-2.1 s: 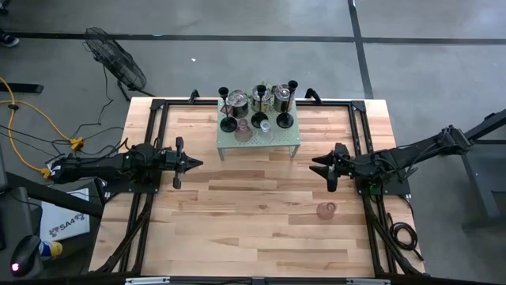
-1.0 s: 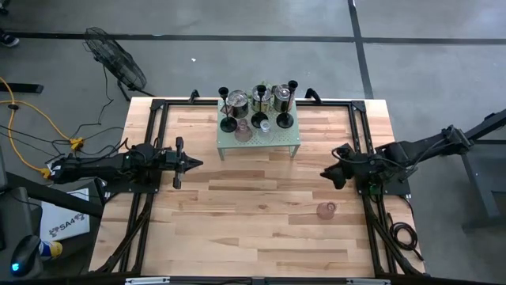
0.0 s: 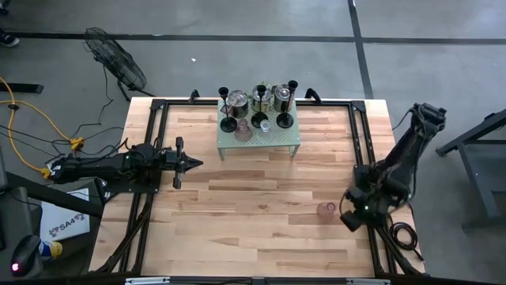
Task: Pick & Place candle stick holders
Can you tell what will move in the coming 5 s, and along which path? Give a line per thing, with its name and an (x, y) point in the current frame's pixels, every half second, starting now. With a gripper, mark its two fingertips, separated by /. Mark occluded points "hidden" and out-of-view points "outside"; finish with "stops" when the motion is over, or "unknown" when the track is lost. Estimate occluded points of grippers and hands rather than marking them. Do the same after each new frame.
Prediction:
pink glass candle holder: (326, 211) (326, 211) (326, 211) (326, 211) (326, 211) (326, 211) (325, 209) (323, 206) (316, 200) stops
robot's right gripper: (348, 224)/(353, 219) (338, 225)/(343, 220) (334, 225)/(339, 219) (330, 228)/(337, 217) (324, 217)/(332, 206) (319, 211)/(327, 200) (319, 207)/(324, 200) (315, 201)/(319, 195) (305, 191)/(309, 185) (299, 189)/(306, 180) (324, 196)/(329, 187)

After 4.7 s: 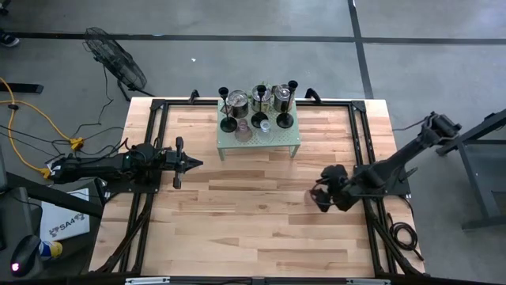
pink glass candle holder: (313, 197) (313, 197) (313, 197) (313, 197) (313, 197) (313, 197) (312, 198) (309, 194) (304, 182) (296, 171) (289, 155)
robot's right gripper: (307, 191)/(313, 182) (324, 202)/(329, 193) (317, 204)/(323, 195) (312, 197)/(319, 189) (310, 196)/(317, 188) (311, 194)/(314, 189) (311, 194)/(314, 190) (307, 190)/(310, 187) (300, 181)/(303, 177) (293, 172)/(296, 167) (285, 156)/(288, 151)

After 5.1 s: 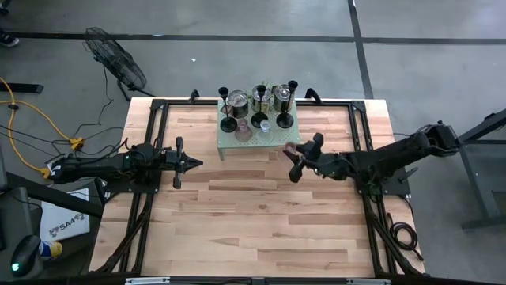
pink glass candle holder: (288, 152) (288, 142) (288, 134) stops
robot's right gripper: (284, 151)/(287, 147) (285, 131)/(289, 127) (283, 132)/(287, 128) (284, 129)/(288, 125) (282, 130)/(286, 126) (280, 130)/(284, 126) (281, 129)/(284, 125) (281, 130)/(284, 125) (281, 130)/(285, 126) (279, 131)/(286, 123) (285, 131)/(293, 123)

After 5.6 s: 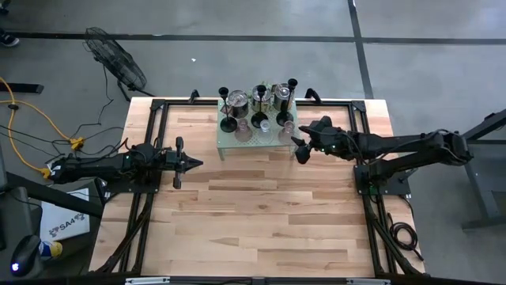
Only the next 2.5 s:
robot's right gripper: (290, 136)/(297, 128) (294, 170)/(297, 161) (298, 182)/(298, 182) (308, 178)/(308, 178) (314, 182)/(314, 182) (316, 187)/(316, 187)

